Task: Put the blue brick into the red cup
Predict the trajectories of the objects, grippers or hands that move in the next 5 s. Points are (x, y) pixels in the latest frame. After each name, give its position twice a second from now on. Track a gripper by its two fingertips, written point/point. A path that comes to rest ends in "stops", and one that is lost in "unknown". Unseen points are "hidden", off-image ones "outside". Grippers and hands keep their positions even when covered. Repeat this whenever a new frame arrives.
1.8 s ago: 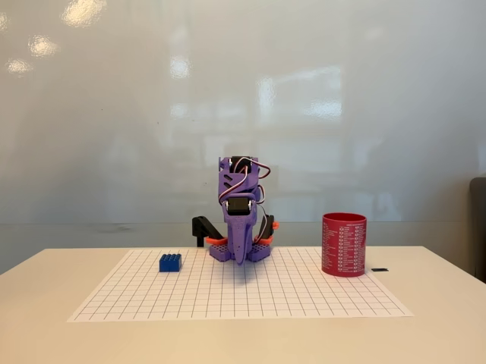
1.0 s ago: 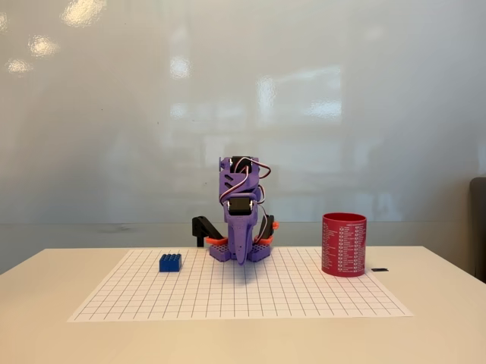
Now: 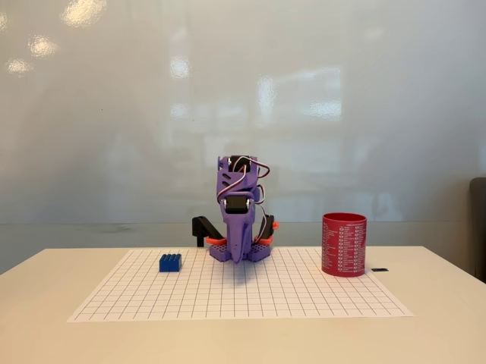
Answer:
blue brick: (170, 262) (170, 262) (170, 262) (170, 262) (170, 262) (170, 262) (170, 262) (170, 262) (170, 262) (174, 262) (137, 251)
gripper: (238, 265)/(238, 265) (229, 215)/(229, 215) (171, 244)/(171, 244) (163, 254)/(163, 254) (175, 246)/(175, 246) (188, 246)/(188, 246) (178, 254)/(178, 254) (186, 247)/(136, 252) (192, 251)/(129, 261) (185, 269)/(170, 269) (146, 259)/(131, 255)

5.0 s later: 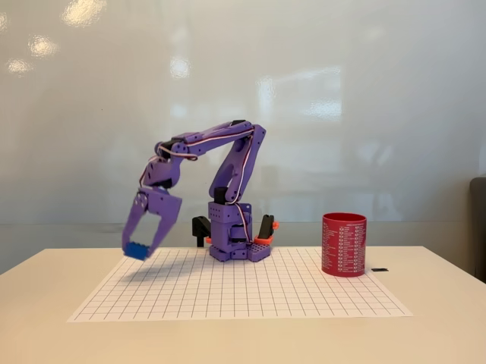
blue brick: (137, 251) (150, 221) (207, 208) (265, 196) (314, 206) (341, 202) (349, 182) (330, 177) (328, 191) (333, 196) hidden
gripper: (146, 259)/(131, 255) (157, 232)/(141, 225) (272, 197)/(265, 188) (293, 195)/(294, 187) (316, 214)/(319, 207) (349, 219)/(360, 214) (355, 187)/(366, 177) (333, 184)/(343, 176) (330, 200)/(340, 197) (336, 204)/(347, 200) (333, 197)/(372, 182)

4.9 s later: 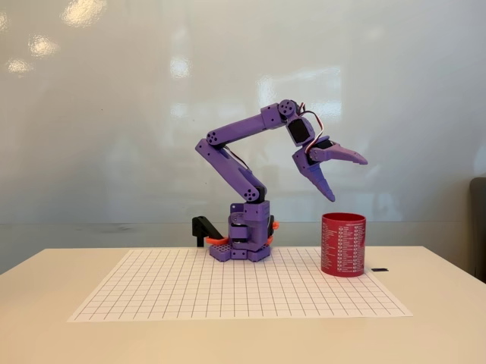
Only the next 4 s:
gripper: (333, 197)/(373, 182) (338, 201)/(340, 201) (351, 207)/(351, 207) (324, 211)/(324, 211) (217, 160)/(217, 160) (238, 144)/(238, 144) (256, 222)/(256, 222) (253, 267)/(253, 267) (245, 268)/(245, 268)

